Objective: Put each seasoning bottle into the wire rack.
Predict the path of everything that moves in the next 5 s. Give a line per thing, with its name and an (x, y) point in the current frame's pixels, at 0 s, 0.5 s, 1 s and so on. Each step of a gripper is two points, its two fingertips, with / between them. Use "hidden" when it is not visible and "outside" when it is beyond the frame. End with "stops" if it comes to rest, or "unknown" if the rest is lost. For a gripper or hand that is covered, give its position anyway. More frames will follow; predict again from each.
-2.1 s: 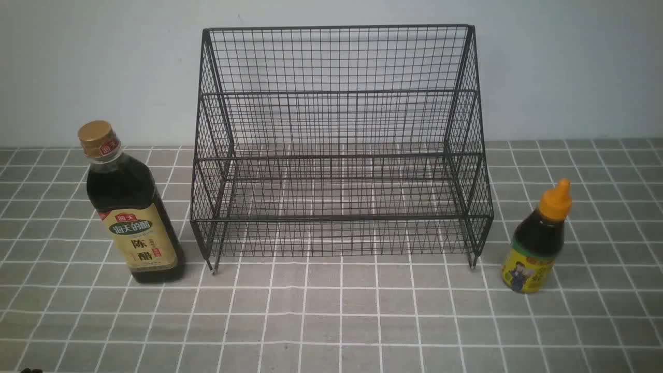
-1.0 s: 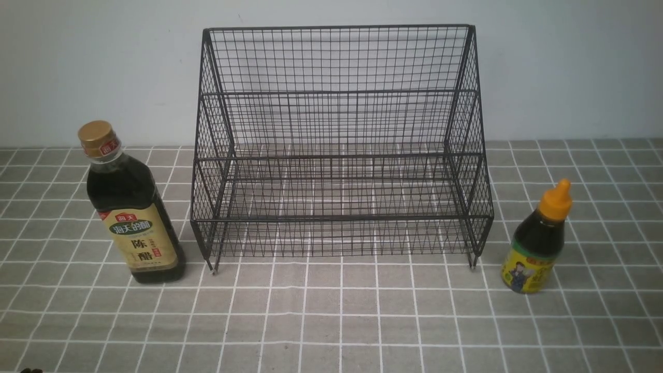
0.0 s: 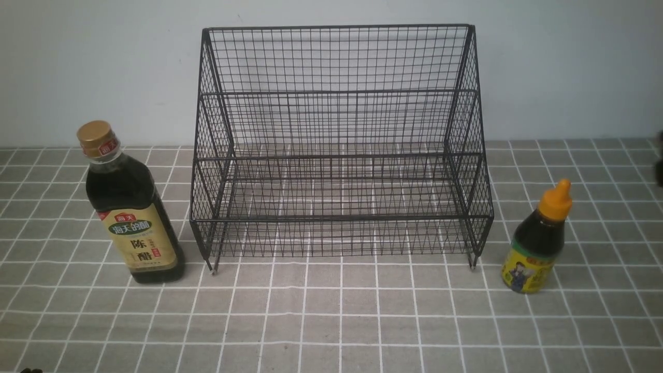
small sauce bottle with orange nozzle: (537, 240) (544, 197) (551, 153) (524, 136) (446, 161) (442, 175) (437, 190) stops
robot's left gripper: outside outside outside outside outside outside outside (20, 342)/(20, 342) outside (59, 161)/(73, 162) (43, 121)/(109, 123)
robot's right gripper: outside (545, 190)/(592, 183) (549, 217)/(575, 213) (505, 74)/(534, 66) (436, 121)/(462, 113) (432, 130)/(456, 121) (426, 176)/(449, 166) (428, 156)/(470, 141) outside outside outside

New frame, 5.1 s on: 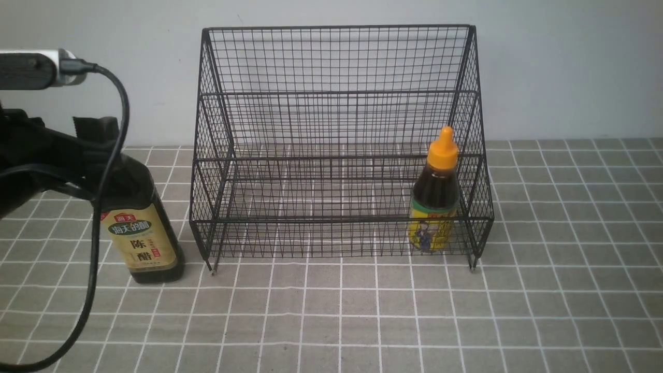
large dark vinegar bottle with gold cap: (131, 206) (131, 206) (126, 182) (125, 109) (178, 50) (247, 81) (269, 129) stops
robot's left gripper: (47, 124)/(113, 125) (96, 136)/(153, 140) (110, 135)/(140, 139) outside outside outside (266, 48)/(290, 52) (261, 33)/(301, 45) (244, 0)/(259, 6) (95, 136)/(95, 136) (56, 236)/(56, 236)

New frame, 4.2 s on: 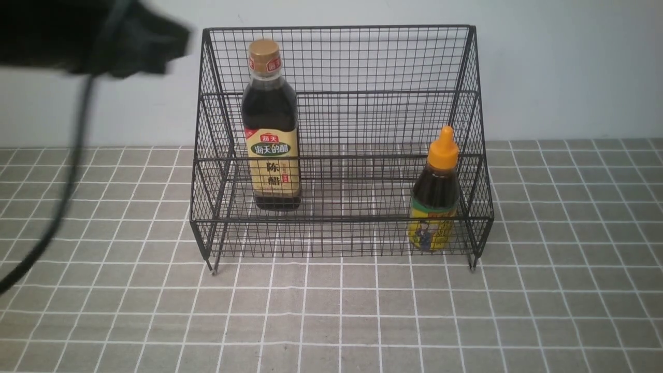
robot's left gripper: (180, 38)/(181, 38) (76, 190)/(76, 190) (59, 244)/(59, 244) (26, 271)/(26, 271) outside stops

